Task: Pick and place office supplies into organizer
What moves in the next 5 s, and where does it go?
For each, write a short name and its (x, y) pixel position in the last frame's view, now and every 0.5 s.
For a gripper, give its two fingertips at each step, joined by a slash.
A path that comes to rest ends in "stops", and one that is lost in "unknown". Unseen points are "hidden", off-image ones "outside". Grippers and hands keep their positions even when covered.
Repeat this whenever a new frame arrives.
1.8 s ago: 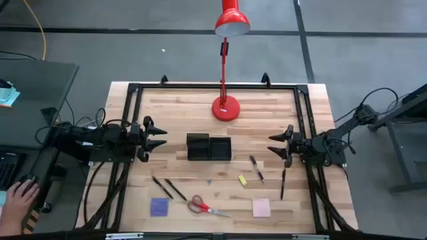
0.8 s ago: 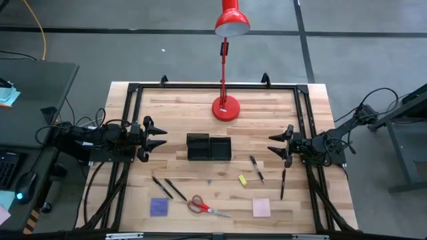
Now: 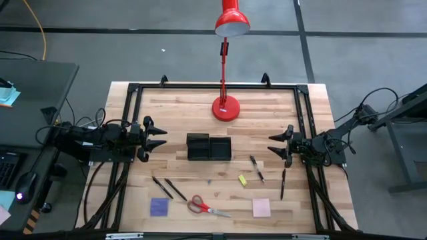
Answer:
robot's right gripper: (267, 147)/(268, 138) (267, 147)/(268, 138) (267, 145)/(268, 137) (270, 131)/(273, 127) (265, 144)/(267, 138) (258, 147)/(261, 141) (251, 155)/(257, 150) (249, 167)/(257, 161) (253, 169)/(261, 163) (253, 169)/(260, 164) (254, 171)/(259, 166)

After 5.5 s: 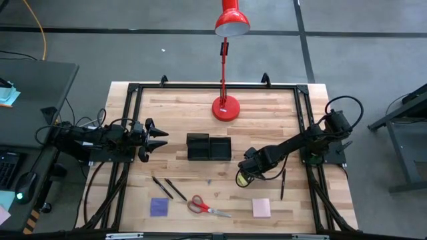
black and clear pen: (257, 169) (256, 167) (242, 161) (229, 155) (216, 149) (207, 147) (202, 147) (199, 147) stops
robot's left gripper: (169, 135)/(168, 142) (169, 135)/(168, 142) (169, 135)/(168, 142) (169, 135)/(168, 142) (169, 136)/(167, 143) (168, 136)/(166, 143) (171, 133)/(170, 141) (178, 136)/(177, 143) (187, 139)/(186, 147) (195, 142)/(195, 151) (195, 144)/(195, 147)
robot's right gripper: (256, 168)/(256, 168) (252, 164)/(252, 163) (246, 158)/(247, 158) (230, 149)/(230, 148) (216, 148)/(217, 148) (200, 145)/(201, 144) (196, 145)/(197, 144) stops

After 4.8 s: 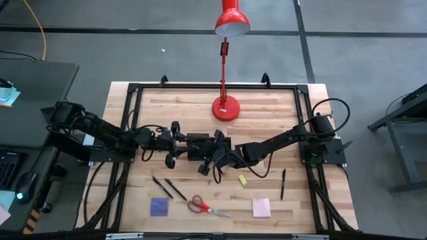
black and clear pen: (199, 148) (198, 146) (198, 145) (196, 142) (194, 139) (194, 140) (196, 141) stops
robot's left gripper: (195, 143)/(195, 149) (195, 144)/(195, 146) (195, 143)/(195, 145) (195, 136)/(195, 138) (193, 133)/(194, 135) (193, 137)/(193, 139) (192, 135)/(194, 140) (193, 137)/(195, 143) (194, 143)/(194, 149) (183, 161)/(183, 167) (174, 171)/(173, 178)
robot's right gripper: (194, 146)/(195, 145) (195, 145)/(195, 145) (201, 148)/(205, 141) (216, 154)/(222, 146) (221, 164)/(227, 156) (221, 164)/(227, 156) (221, 164)/(227, 156) (226, 163)/(233, 156) (228, 170)/(234, 162) (227, 172)/(233, 165) (215, 179)/(220, 171)

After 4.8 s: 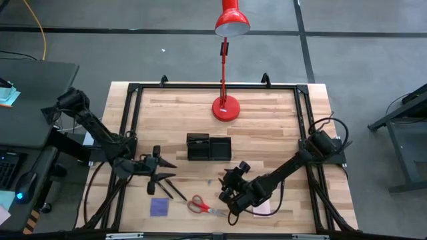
robot's left gripper: (176, 168)/(176, 174) (174, 171)/(173, 178) (174, 174)/(173, 180) (173, 178)/(171, 185) (173, 169)/(171, 176) stops
robot's right gripper: (218, 177)/(223, 169) (210, 189)/(213, 180) (208, 193)/(211, 183) (223, 179)/(229, 172) (257, 171)/(266, 167) (279, 183)/(289, 181) (280, 183)/(290, 182) (279, 184)/(288, 183) (280, 185)/(286, 184) (279, 186)/(284, 185) (279, 185)/(280, 185)

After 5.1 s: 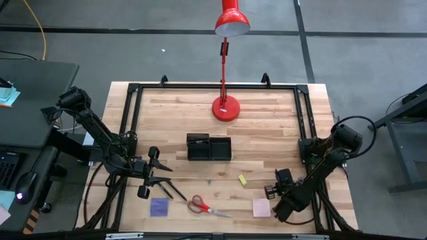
black pen: (279, 184) (273, 181) (253, 169) (234, 166) (220, 165) (212, 163) (206, 159) (202, 158) (201, 159) stops
robot's left gripper: (173, 171)/(171, 179) (173, 172)/(171, 179) (173, 171)/(172, 178) (173, 173)/(171, 180) (175, 162)/(174, 168) (182, 153)/(182, 160) (188, 151)/(187, 158) (195, 153)/(195, 160) (195, 153)/(196, 159) (195, 155)/(195, 161) (195, 156)/(195, 160)
robot's right gripper: (279, 185)/(279, 185) (271, 180)/(271, 180) (250, 168)/(251, 168) (229, 164)/(230, 163) (214, 162)/(214, 162) (206, 161)/(206, 160) (202, 157)/(202, 157) (201, 159)/(201, 159) (200, 162)/(200, 161) stops

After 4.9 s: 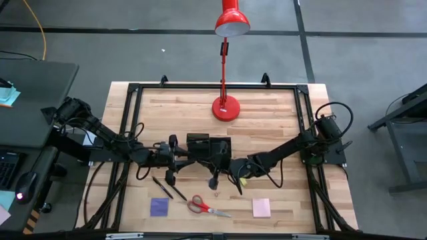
black pen: (199, 159) (197, 158) (196, 157) (195, 153) (197, 141) (201, 132) (203, 135) (202, 137) (199, 139) stops
robot's left gripper: (195, 155)/(195, 161) (195, 158)/(195, 159) (195, 158)/(195, 159) (195, 152)/(195, 152) (199, 135)/(199, 135) (202, 127)/(202, 127) (206, 130)/(207, 131) (205, 134)/(206, 138) (196, 152)/(197, 157) (185, 179)/(184, 184) (174, 178)/(173, 183)
robot's right gripper: (198, 161)/(198, 161) (197, 162)/(197, 162) (197, 161)/(197, 161) (199, 160)/(199, 160) (214, 171)/(214, 169) (223, 177)/(228, 168) stops

